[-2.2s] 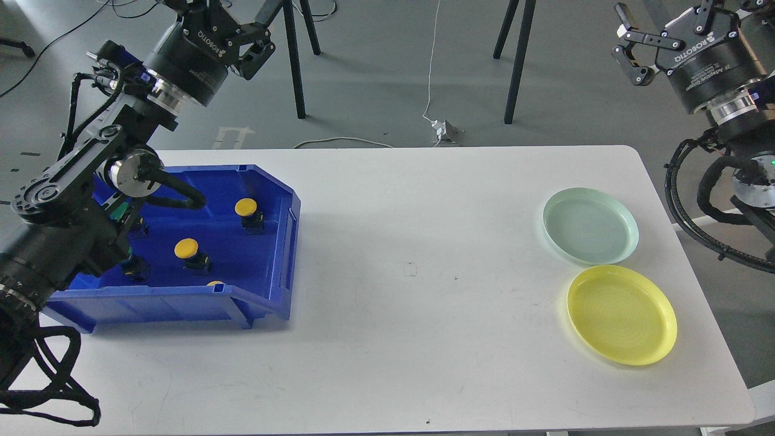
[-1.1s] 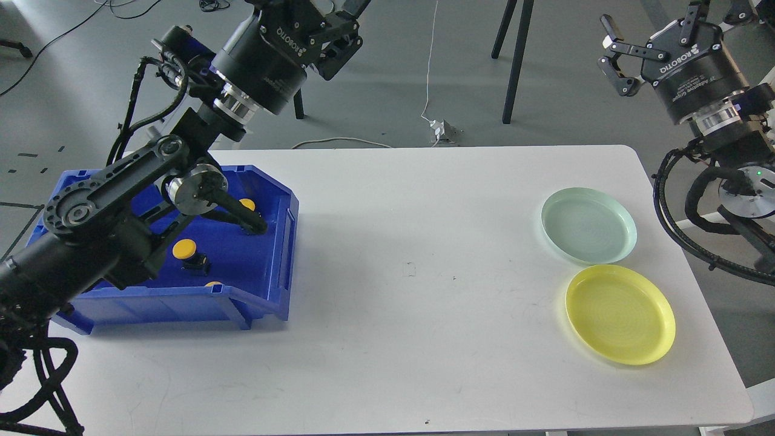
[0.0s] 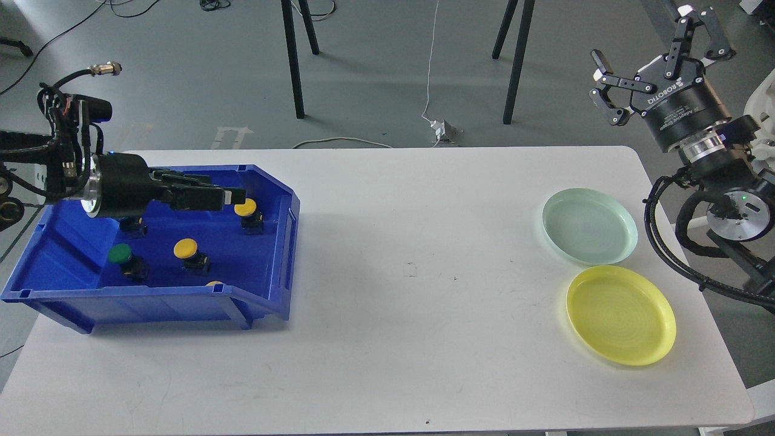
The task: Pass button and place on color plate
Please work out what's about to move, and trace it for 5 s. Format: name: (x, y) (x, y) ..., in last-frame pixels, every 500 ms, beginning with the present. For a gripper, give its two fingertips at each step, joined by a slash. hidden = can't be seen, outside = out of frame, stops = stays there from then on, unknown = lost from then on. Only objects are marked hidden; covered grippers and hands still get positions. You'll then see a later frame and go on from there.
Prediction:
yellow push button: (190, 256) (190, 256) (190, 256) (190, 256) (190, 256) (191, 256) (193, 256) (191, 243) (195, 201) (259, 88) (443, 45)
robot's left gripper: (240, 195)/(207, 188) (234, 219)/(199, 211) (220, 224)/(183, 215) (215, 234)/(178, 225) (204, 245)/(167, 237) (202, 255)/(168, 248) (198, 255)/(177, 251) (192, 252)/(185, 251) (195, 209)/(188, 207) (236, 30)/(232, 32) (441, 36)/(437, 42)
robot's right gripper: outside/(598, 50) (661, 10)/(598, 59) (656, 15)/(594, 63) (655, 22)/(593, 69) (653, 27)/(592, 74) (652, 33)/(592, 79) (652, 35)/(592, 81) (652, 39)/(592, 84) (677, 29)/(614, 73) (717, 5)/(648, 49) outside/(592, 25)

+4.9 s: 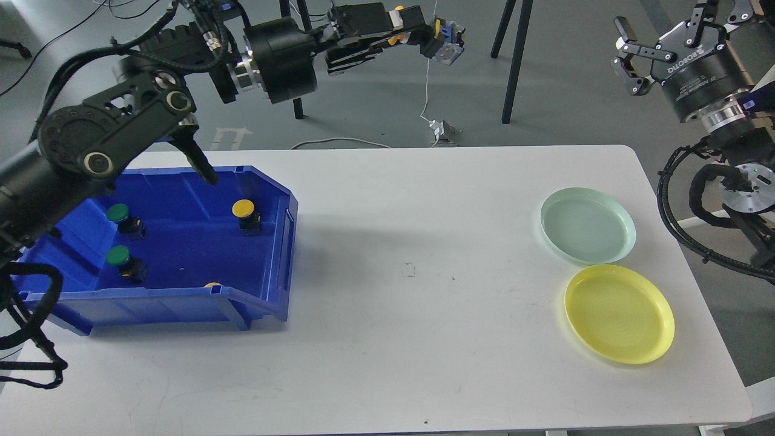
yellow push button: (431, 34) (498, 97) (499, 98) (493, 90) (490, 88) (490, 88) (490, 87) (497, 89) (543, 115) (618, 210) (658, 287)
robot's left gripper: (415, 28)/(411, 34) (488, 89)/(483, 96) (488, 91)/(483, 98) (481, 84)/(477, 92) (479, 81)/(475, 90) (477, 83)/(474, 91) (478, 80)/(472, 94) (478, 73)/(467, 100) (467, 63)/(458, 96) stops
robot's right gripper: outside/(620, 16) (553, 23)/(520, 79) (548, 61)/(516, 112) (533, 70)/(501, 119) (521, 58)/(487, 103) (513, 66)/(493, 94) (504, 75)/(497, 85) (506, 74)/(499, 84) (555, 93)/(547, 102) (639, 210)/(633, 218) (675, 279)/(670, 287)

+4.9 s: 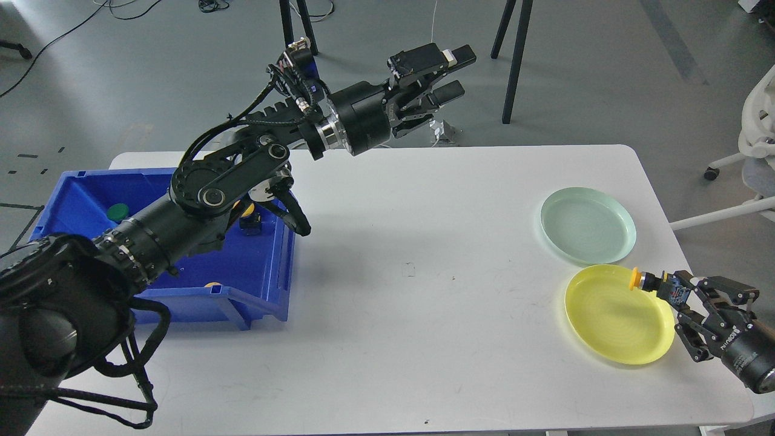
yellow push button: (659, 285) (656, 308) (640, 303) (625, 299) (613, 296) stops
robot's left gripper: (467, 62)/(459, 96) (467, 62)/(459, 96) (467, 62)/(459, 96) (466, 60)/(458, 95) (390, 28)/(390, 66) (255, 39)/(260, 75) (161, 60)/(154, 89) (153, 191)/(118, 183) (138, 230)/(101, 224) (139, 243)/(102, 239) (139, 250)/(102, 247)
robot's right gripper: (674, 273)/(669, 281) (675, 296)/(665, 312) (673, 293)/(657, 320) (675, 271)/(646, 305) (726, 162)/(677, 195) (742, 70)/(675, 109) (633, 10)/(574, 55) (636, 27)/(579, 71) (634, 38)/(578, 80) (633, 45)/(577, 86) (632, 47)/(577, 88)

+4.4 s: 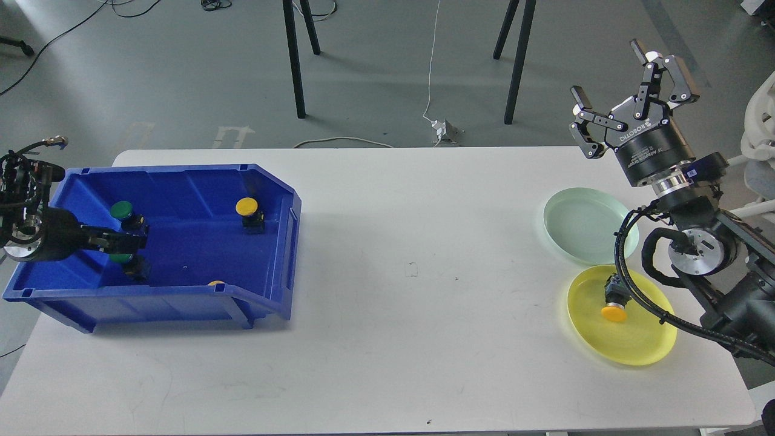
green push button: (127, 262) (127, 262) (127, 262) (127, 262) (131, 260) (132, 259) (143, 251) (181, 182) (343, 85) (399, 108) (432, 124)
robot's left gripper: (140, 242)/(103, 237) (139, 248)/(102, 244) (137, 253)/(106, 250) (135, 255)/(106, 253) (137, 257)/(112, 255) (130, 258)/(122, 257) (138, 251)/(131, 250) (174, 177)/(168, 177) (328, 77)/(327, 83) (402, 114)/(402, 121) (412, 121)/(412, 128)
robot's right gripper: (633, 42)/(577, 84) (632, 46)/(577, 87) (633, 47)/(577, 89) (633, 48)/(577, 89) (633, 52)/(578, 93) (633, 55)/(578, 96) (634, 56)/(579, 96) (635, 56)/(580, 96) (647, 40)/(589, 85) (549, 83)/(519, 132) (468, 106)/(452, 151)

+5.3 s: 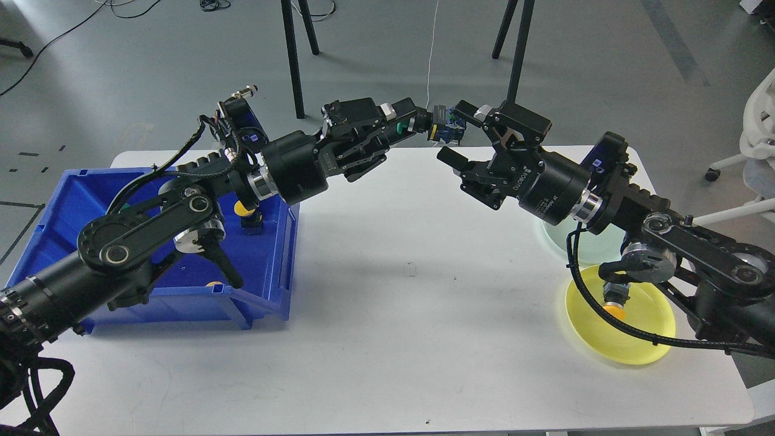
green push button: (432, 124) (431, 124) (449, 131) (544, 165) (639, 198) (645, 210) (614, 206) (613, 208) (608, 210) (599, 218) (592, 225)
robot's left gripper: (412, 121)/(412, 128) (412, 122)/(412, 129) (409, 114)/(410, 140) (405, 111)/(407, 142) (406, 111)/(407, 143) (410, 114)/(411, 146) (410, 115)/(411, 148) (410, 115)/(411, 147) (410, 115)/(411, 147) (410, 115)/(412, 147) (384, 85)/(389, 121)
robot's right gripper: (454, 110)/(441, 147) (438, 121)/(437, 124) (437, 121)/(437, 121) (456, 116)/(456, 116) (651, 183)/(651, 183) (655, 212)/(654, 212) (624, 204)/(621, 208) (628, 202)/(616, 217) (623, 204)/(610, 220) (622, 204)/(609, 221) (638, 66)/(588, 103)

